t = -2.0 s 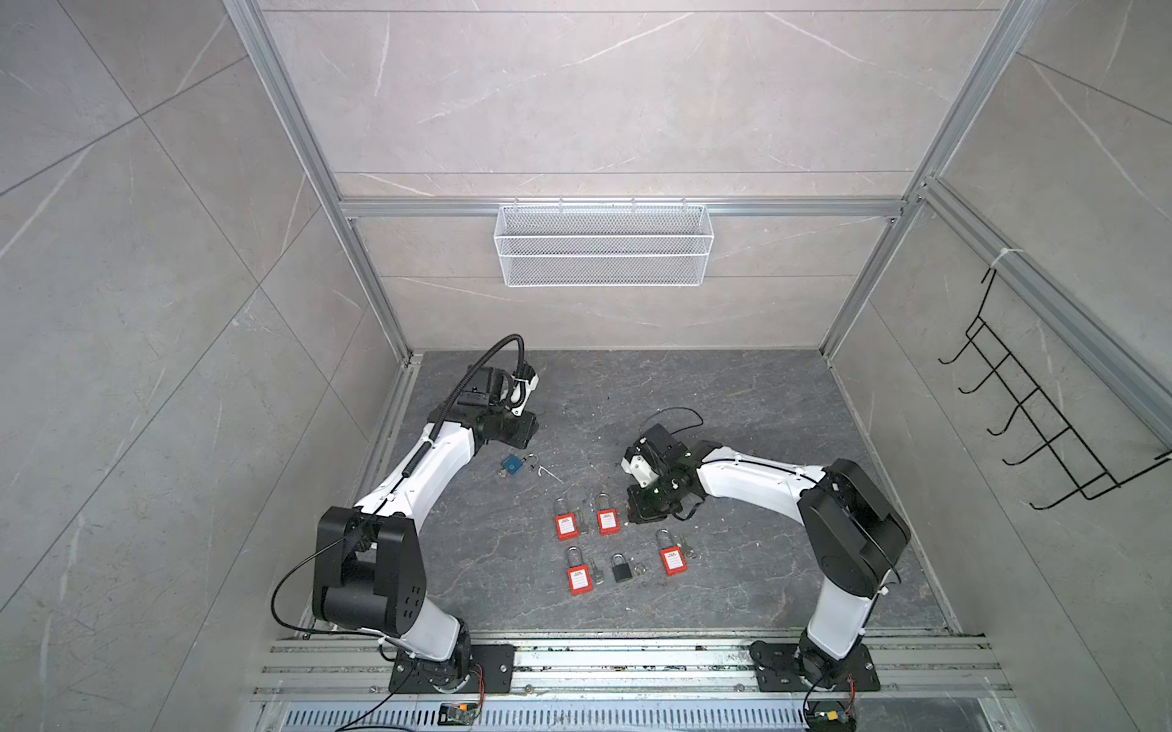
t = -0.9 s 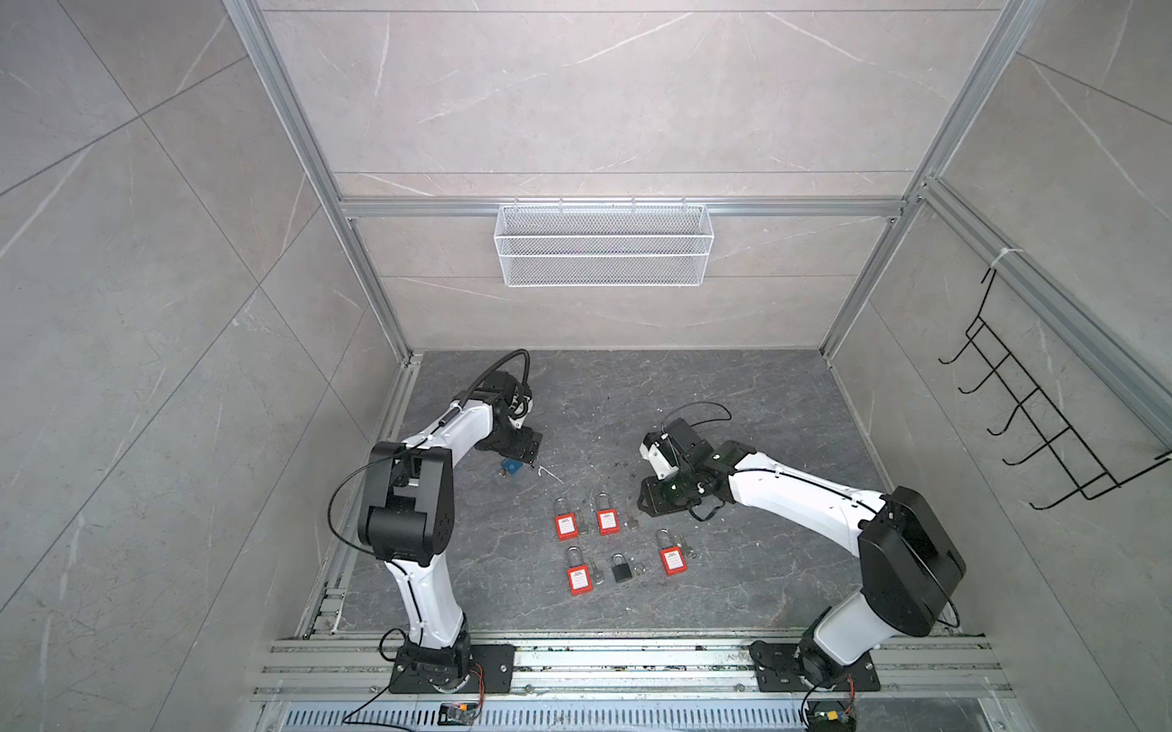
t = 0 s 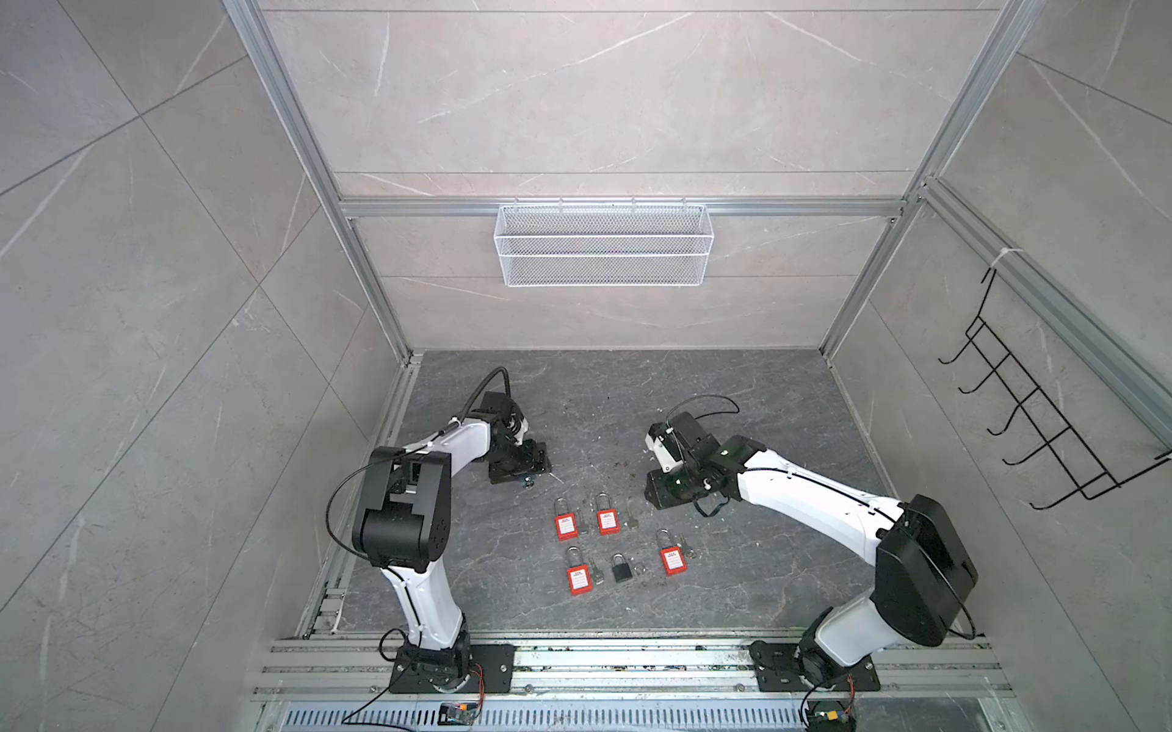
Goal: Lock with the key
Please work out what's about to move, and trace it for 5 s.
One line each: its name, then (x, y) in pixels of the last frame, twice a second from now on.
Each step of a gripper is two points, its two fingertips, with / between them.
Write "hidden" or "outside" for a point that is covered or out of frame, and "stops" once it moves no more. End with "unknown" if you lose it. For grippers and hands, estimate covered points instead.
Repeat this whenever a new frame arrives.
blue padlock with key: hidden (542, 470) (542, 470) hidden hidden hidden hidden (614, 495) (626, 507) stops
robot's left gripper: (520, 478)/(552, 471) (529, 474)/(561, 462) (470, 478)/(499, 455) (469, 494)/(496, 470) (469, 498)/(497, 474) (469, 497)/(497, 475) (481, 471)/(505, 460) (561, 467)/(576, 499) (594, 486)/(596, 517) (603, 491)/(603, 507) (607, 499)/(607, 501)
robot's right gripper: (647, 496)/(662, 492) (608, 462)/(622, 455) (547, 471)/(562, 456) (533, 478)/(551, 458) (535, 481)/(550, 464) (537, 476)/(546, 465) (555, 474)/(561, 460) (619, 509)/(619, 493) (631, 520)/(629, 503) stops

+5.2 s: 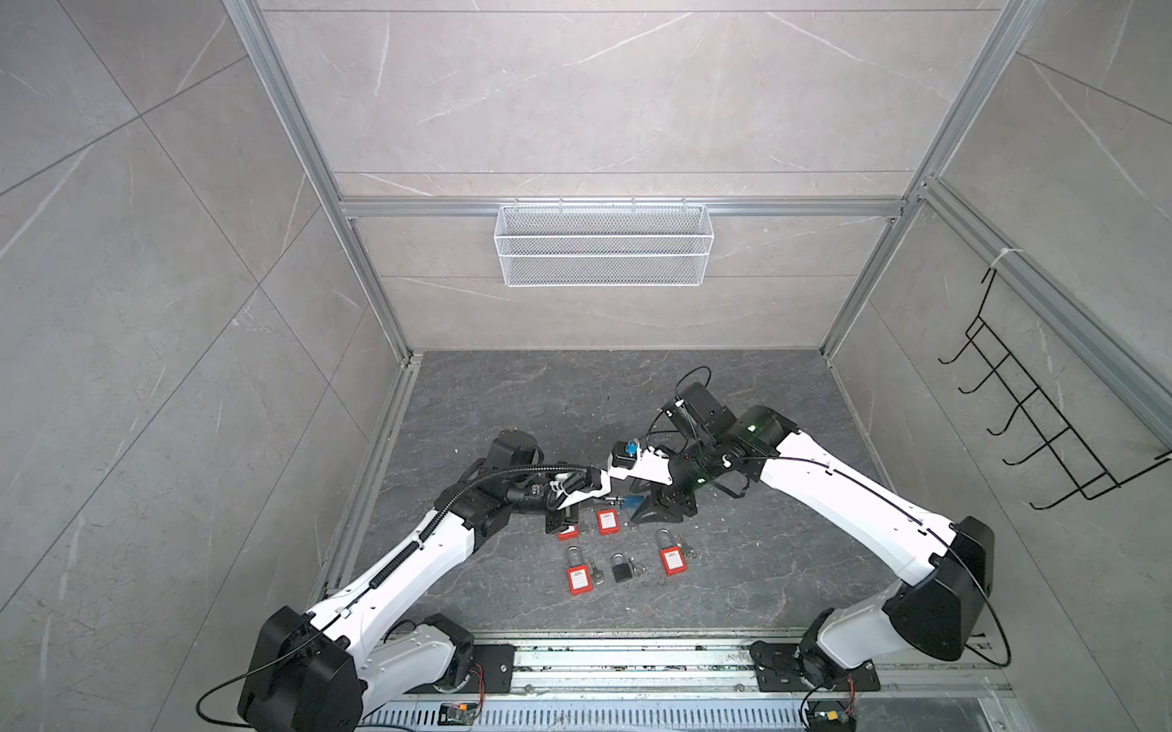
robot's left gripper: (607, 499)/(608, 501) (610, 503)/(610, 505) (611, 511)/(611, 512) (615, 514)/(616, 516) (618, 525)/(618, 527) (621, 519)/(622, 521) (627, 512)/(627, 514) (627, 523)/(627, 525) (632, 524)/(632, 526) (626, 508)/(626, 510) (622, 511)/(622, 514)
robot's right gripper: (635, 520)/(633, 493) (641, 514)/(641, 500) (637, 518)/(636, 511) (636, 522)/(636, 514) (637, 534)/(636, 526) (636, 527)/(636, 520) (639, 520)/(639, 514) (639, 530)/(639, 523) (639, 531)/(638, 523) (630, 521)/(629, 499) (657, 520)/(657, 501)

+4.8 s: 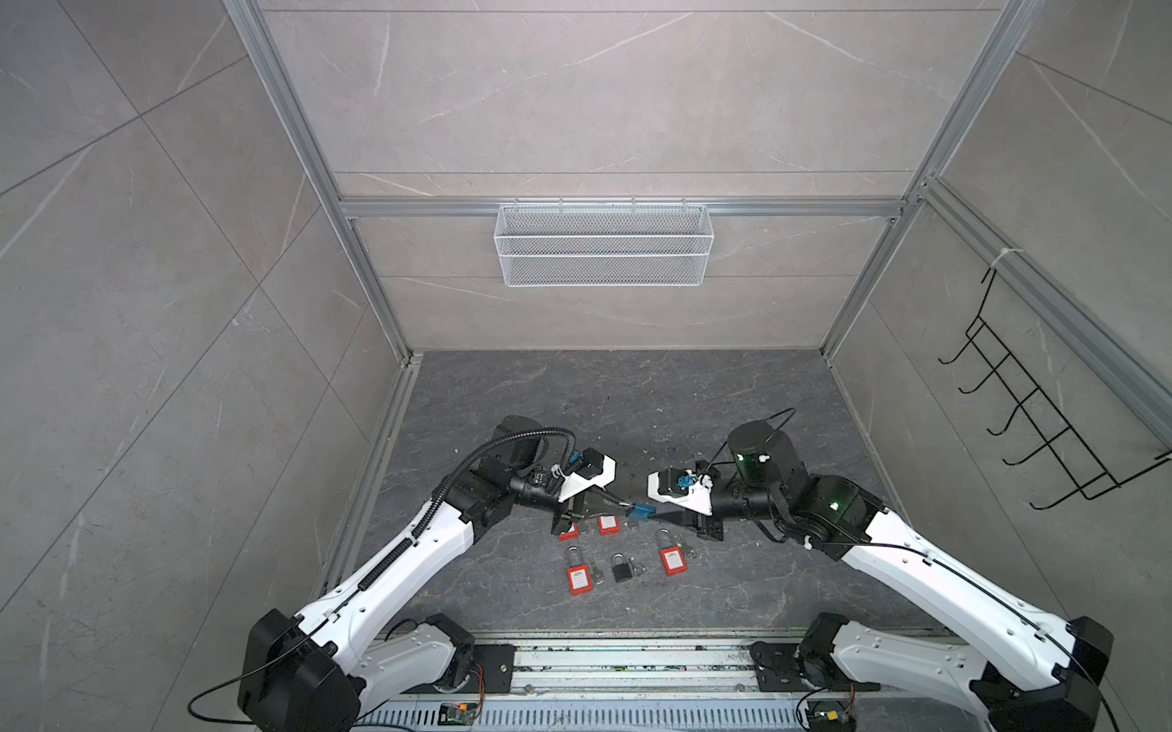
robot's left gripper: (624, 508)/(624, 510) (621, 513)/(621, 515) (620, 513)/(620, 515) (626, 494)/(625, 496) (645, 486)/(645, 488) (650, 506)/(650, 507) (651, 508)/(652, 509) (647, 485)/(650, 497) (593, 425)/(604, 437) (553, 485)/(567, 496) (523, 469)/(549, 483)
robot's right gripper: (650, 515)/(651, 493) (656, 526)/(655, 513) (656, 524)/(656, 524) (683, 532)/(683, 532) (718, 502)/(718, 502) (722, 511)/(722, 511) (715, 514)/(715, 514) (711, 511)/(711, 511) (688, 499)/(688, 499) (675, 512)/(675, 512) (669, 501)/(690, 492)

